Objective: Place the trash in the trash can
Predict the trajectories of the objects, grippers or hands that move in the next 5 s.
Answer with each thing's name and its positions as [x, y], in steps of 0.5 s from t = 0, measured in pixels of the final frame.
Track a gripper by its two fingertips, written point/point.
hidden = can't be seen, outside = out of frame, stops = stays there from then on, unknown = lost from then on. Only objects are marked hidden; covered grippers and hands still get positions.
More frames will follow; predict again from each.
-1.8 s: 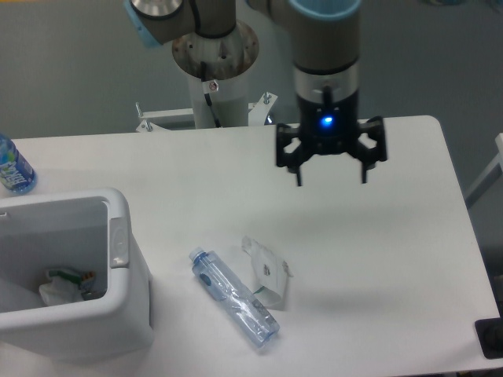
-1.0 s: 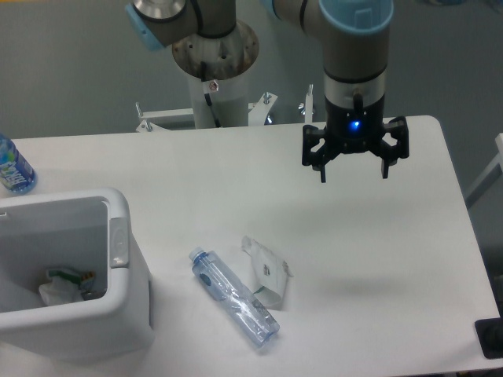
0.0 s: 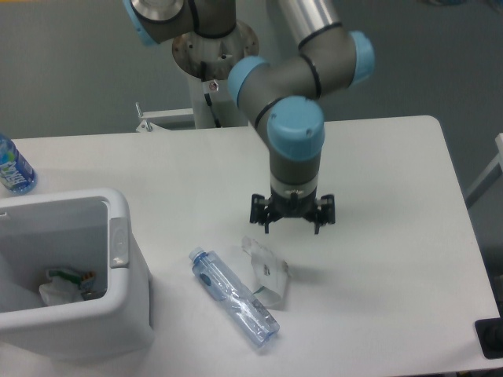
white plastic wrapper: [267, 272] [267, 272] [267, 272] [267, 272] [268, 267] [266, 252] [264, 237] [253, 233] [166, 242] [71, 251] [68, 268]
gripper: [312, 229]/[268, 228] [299, 255]/[256, 253] [292, 260]/[249, 258] [287, 266]/[244, 264] [281, 271]/[266, 270] [277, 263]/[277, 263] [284, 223]/[284, 223] [272, 218]/[272, 218] [189, 234]/[189, 234] [91, 235]/[91, 235] [113, 243]/[44, 221]

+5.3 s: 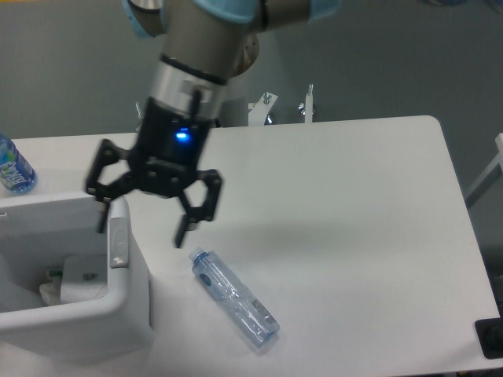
clear plastic bottle: [235, 298] [235, 298] [235, 298] [235, 298] [235, 298] [235, 298] [238, 295] [244, 287] [246, 285] [269, 278] [305, 261]
gripper: [176, 241]/[107, 228] [296, 252]/[240, 262] [315, 300]/[270, 318] [308, 317]/[268, 336] [295, 320]/[256, 338] [286, 320]/[247, 338] [283, 321]/[250, 337] [278, 322]/[254, 334] [278, 321]/[254, 332] [308, 315]/[280, 326] [369, 291]/[336, 303]

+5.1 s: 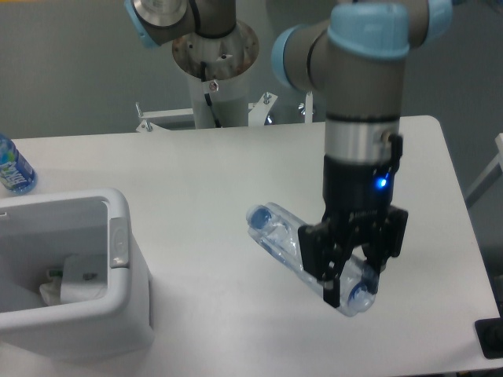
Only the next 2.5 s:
clear plastic bottle: [310, 258] [251, 249] [148, 259] [72, 271] [64, 287] [60, 292]
gripper: [373, 287]/[339, 299] [323, 272]/[286, 281] [188, 294]/[139, 297] [100, 311]/[47, 310] [110, 312]/[24, 306] [239, 301]/[161, 307]

